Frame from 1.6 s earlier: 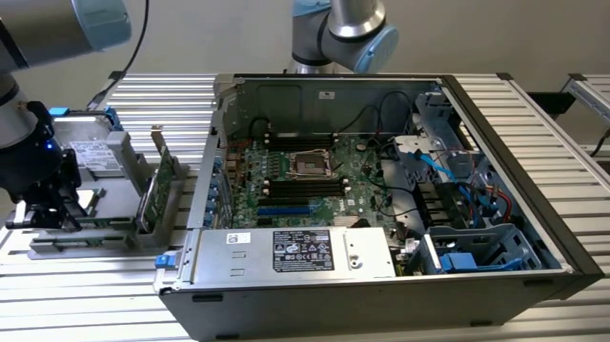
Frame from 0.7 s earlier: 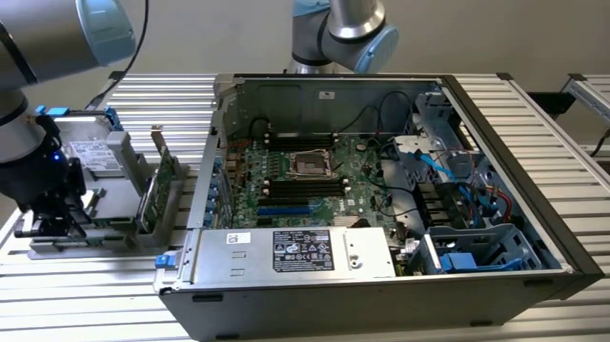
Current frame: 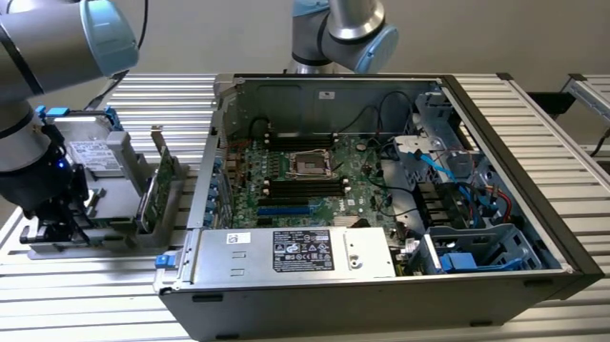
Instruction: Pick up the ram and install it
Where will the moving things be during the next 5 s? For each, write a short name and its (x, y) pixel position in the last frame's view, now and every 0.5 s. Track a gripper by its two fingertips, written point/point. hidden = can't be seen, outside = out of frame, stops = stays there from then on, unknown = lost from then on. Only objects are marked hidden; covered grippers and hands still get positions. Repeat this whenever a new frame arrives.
gripper: (84, 230)/(79, 242) (86, 233)/(81, 245) (89, 236)/(84, 248) (90, 238)/(86, 249) (88, 242)/(87, 245) (88, 242)/(87, 245) (88, 242)/(87, 245) (88, 242)/(87, 244) (87, 241)/(86, 243) (85, 238)/(84, 241) (82, 236)/(81, 238)

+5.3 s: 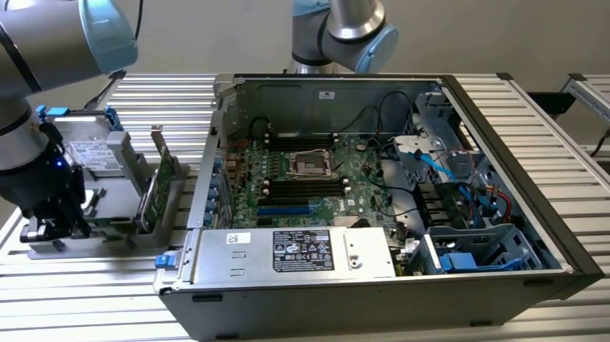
green RAM stick: (73, 234) (69, 228) (64, 222) (60, 217) (62, 209) (63, 202) (68, 195) (74, 190) (80, 184) (86, 178) (94, 172)
gripper: (80, 234)/(79, 236) (76, 230)/(75, 232) (71, 224)/(70, 226) (69, 218)/(68, 220) (71, 210)/(70, 213) (73, 203)/(72, 205) (77, 196)/(76, 198) (83, 191)/(82, 193) (90, 185)/(89, 188) (96, 179)/(95, 181) (105, 173)/(104, 175)

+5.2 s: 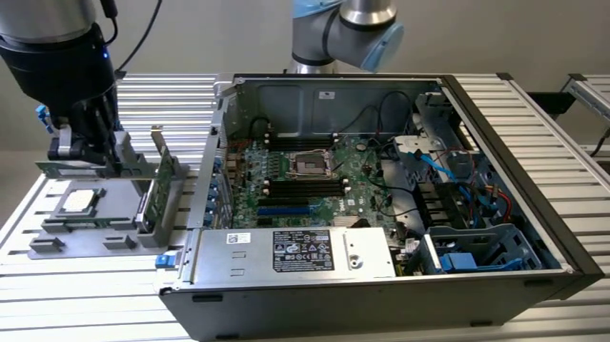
green RAM stick: (98, 170) (112, 165) (124, 159) (134, 152) (151, 148) (167, 144) (183, 140) (195, 137) (213, 134) (231, 131) (246, 128)
gripper: (110, 171)/(110, 173) (124, 166)/(123, 168) (137, 160)/(136, 162) (149, 153)/(149, 155) (164, 148)/(164, 150) (179, 144)/(179, 146) (195, 141)/(195, 143) (211, 137)/(211, 140) (227, 134)/(227, 136) (242, 132)/(242, 134) (258, 129)/(258, 131)

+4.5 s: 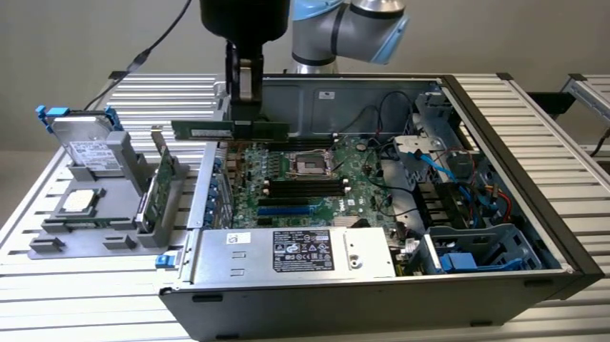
green RAM stick: (231, 131) (246, 128) (260, 124) (272, 119) (283, 115) (296, 112) (306, 111) stops
gripper: (242, 132)/(242, 134) (258, 129)/(258, 131) (271, 125)/(271, 127) (283, 120)/(284, 121) (293, 115)/(293, 117) (305, 111)/(305, 113) (316, 112)/(316, 114) stops

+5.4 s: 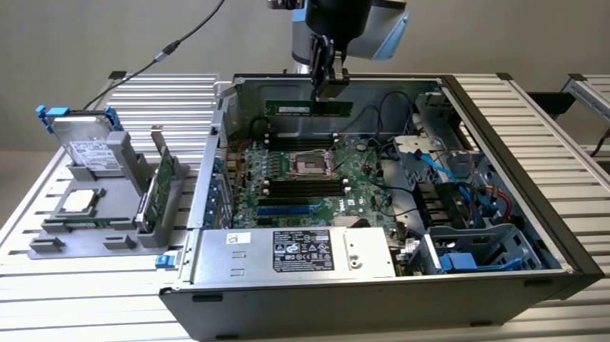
green RAM stick: (309, 109) (309, 109) (309, 114) (309, 119) (308, 123) (308, 127) (308, 131) (308, 135) (307, 140) (307, 144) (307, 149)
gripper: (316, 108)/(316, 110) (316, 108)/(316, 110) (316, 113)/(317, 114) (316, 118)/(316, 120) (315, 123)/(316, 124) (315, 127)/(315, 128) (315, 131)/(315, 132) (314, 135)/(315, 137) (314, 140)/(314, 142) (314, 145)/(314, 146) (314, 149)/(315, 150)

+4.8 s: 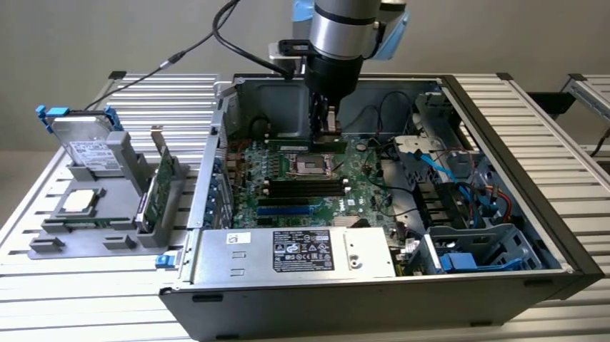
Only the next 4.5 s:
green RAM stick: (307, 147) (307, 151) (307, 155) (307, 160) (307, 164) (307, 169) (307, 173) (307, 177) stops
gripper: (314, 147)/(314, 149) (314, 151)/(315, 153) (315, 155)/(315, 157) (315, 160)/(315, 161) (314, 164)/(315, 166) (314, 169)/(314, 170) (314, 173)/(314, 174) stops

